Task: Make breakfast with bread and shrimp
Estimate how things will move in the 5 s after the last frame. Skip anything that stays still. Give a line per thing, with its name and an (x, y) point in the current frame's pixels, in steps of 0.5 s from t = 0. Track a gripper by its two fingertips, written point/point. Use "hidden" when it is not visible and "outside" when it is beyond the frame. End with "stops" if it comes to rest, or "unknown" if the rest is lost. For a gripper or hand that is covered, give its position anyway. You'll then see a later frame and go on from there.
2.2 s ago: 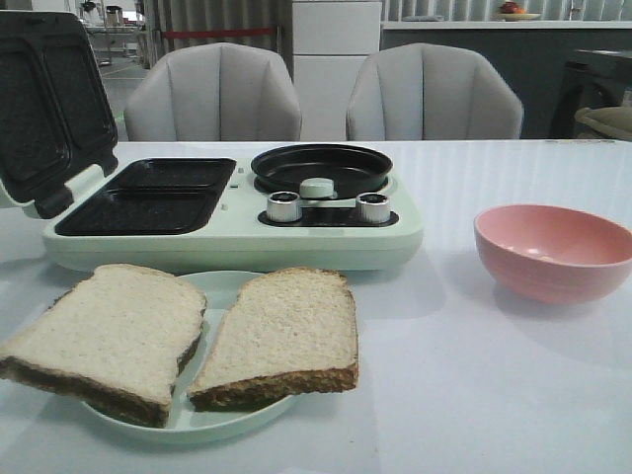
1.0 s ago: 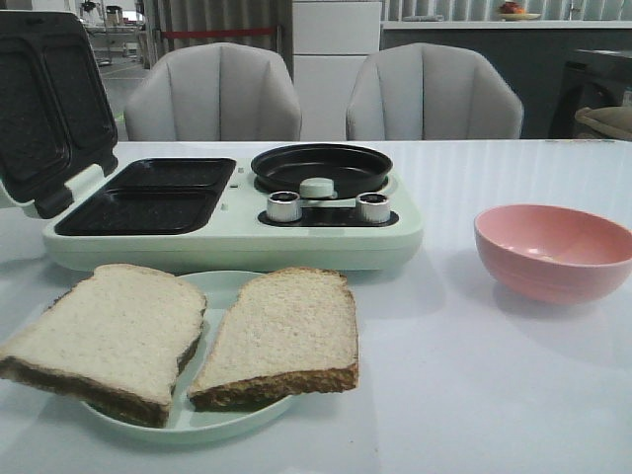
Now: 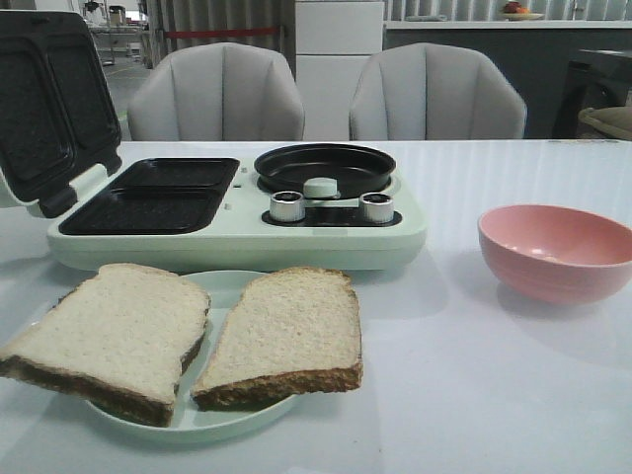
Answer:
bread slice with dark crust: (107, 341) (107, 341) (107, 341) (108, 317) (112, 210) (119, 104) (163, 92) (171, 143) (172, 163) (173, 164) (175, 168)
robot's left gripper: outside outside (34, 286)/outside (76, 297)/(34, 369) (53, 236)/(43, 262) (12, 20)/(10, 47) outside/(103, 16) (124, 123)/(123, 137) (131, 129)/(133, 152) (126, 102)/(135, 154) (108, 58)/(139, 110)

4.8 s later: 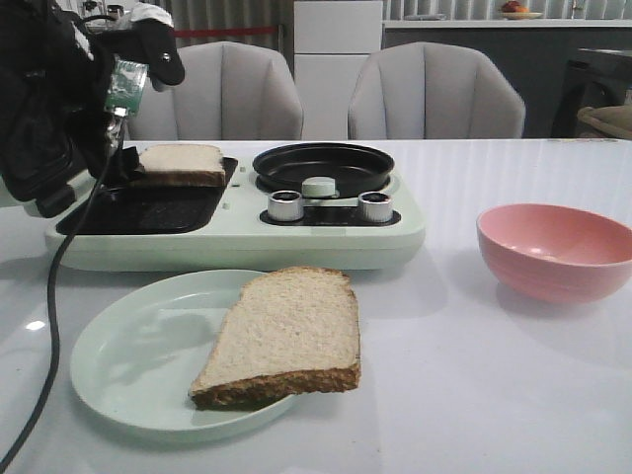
robot's left gripper: (114, 88)/(135, 141) (79, 14)/(123, 64) outside outside stops
robot's right gripper: outside outside outside outside outside outside outside outside outside (405, 239)/(480, 272) (319, 291)/(379, 329)

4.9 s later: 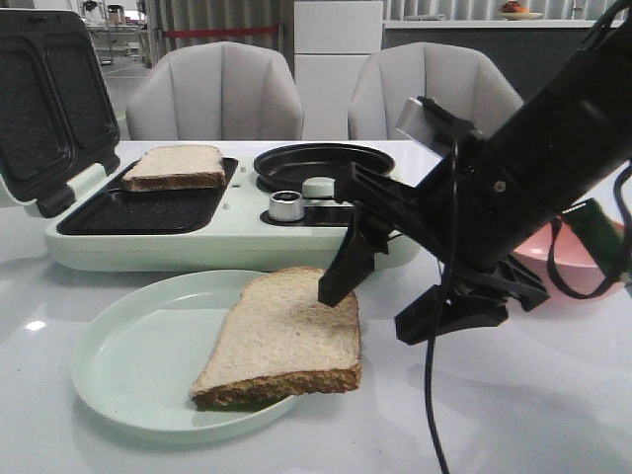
bread slice with golden crust: (282, 337) (280, 336) (245, 220) (175, 157) (129, 156) (137, 177) (151, 192) stops
robot's right gripper: (335, 290)/(399, 326) (316, 298)/(344, 319) (284, 168)/(306, 188) (185, 98)/(206, 117) (143, 103)/(161, 121) (127, 92)/(171, 130) (114, 4)/(173, 36) (269, 26)/(327, 29) outside outside outside

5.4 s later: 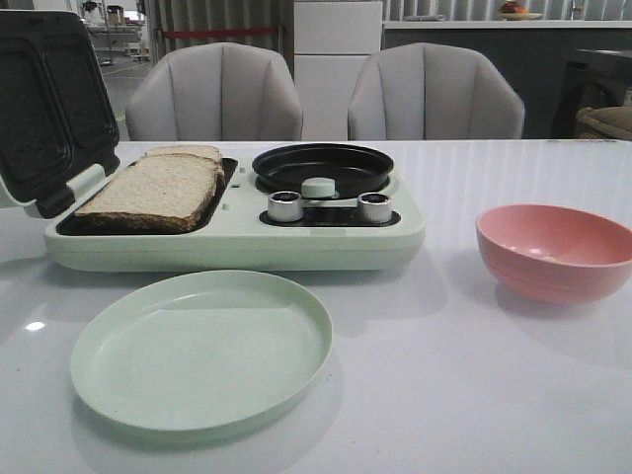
mint green sandwich maker lid: (48, 112) (48, 112) (48, 112) (48, 112) (48, 112) (50, 111) (70, 116) (127, 145) (146, 170) stops
robot's left gripper: outside outside outside outside outside outside outside (192, 76)/(208, 59) (203, 96)/(217, 86) (110, 50)/(125, 49) outside

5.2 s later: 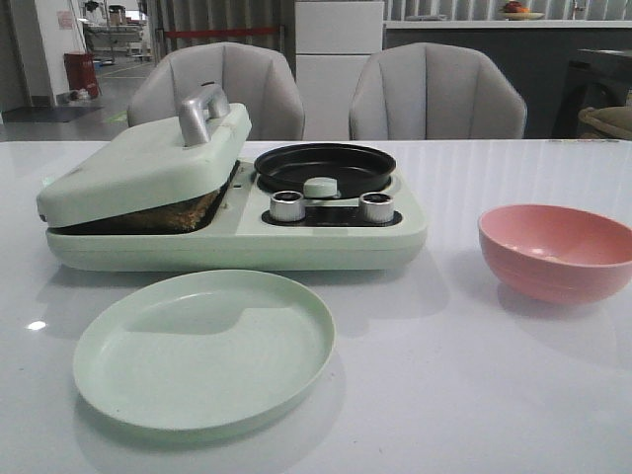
pink bowl: (556, 253) (556, 253) (556, 253) (556, 253) (556, 253) (556, 253) (556, 253) (546, 209) (525, 152) (395, 45) (337, 30)
orange shrimp: (543, 263) (543, 263) (543, 263) (543, 263) (543, 263) (543, 263) (543, 263) (536, 221) (519, 169) (389, 73) (332, 67)
robot's right gripper: outside outside outside outside outside outside (623, 193)/outside (609, 247)/outside (575, 138)/(595, 139) (439, 31)/(456, 34) (386, 16)/(403, 17)

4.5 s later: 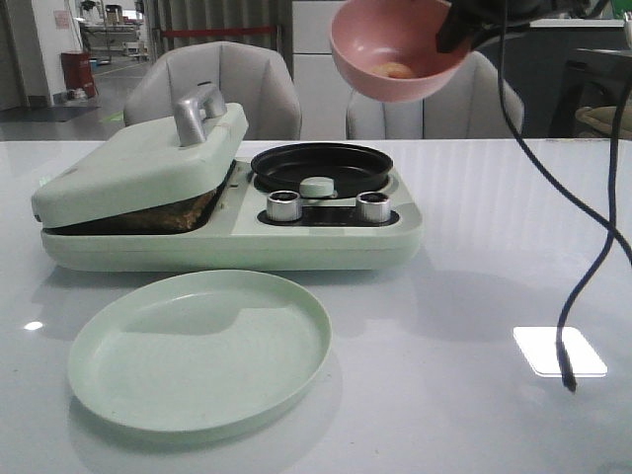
pink bowl: (400, 46) (338, 28) (328, 55) (319, 82) (323, 84) (365, 41) (453, 39) (543, 104) (558, 163) (574, 223) (581, 249)
orange shrimp: (393, 74) (334, 64) (311, 105) (289, 147) (278, 172) stops
robot's right gripper: (445, 39)/(462, 41) (387, 15)/(404, 16) (368, 58)/(383, 49) (345, 20)/(356, 3) (346, 49)/(358, 35) (388, 19)/(405, 18) (513, 20)/(531, 23) (613, 103)/outside outside outside (621, 209)/outside

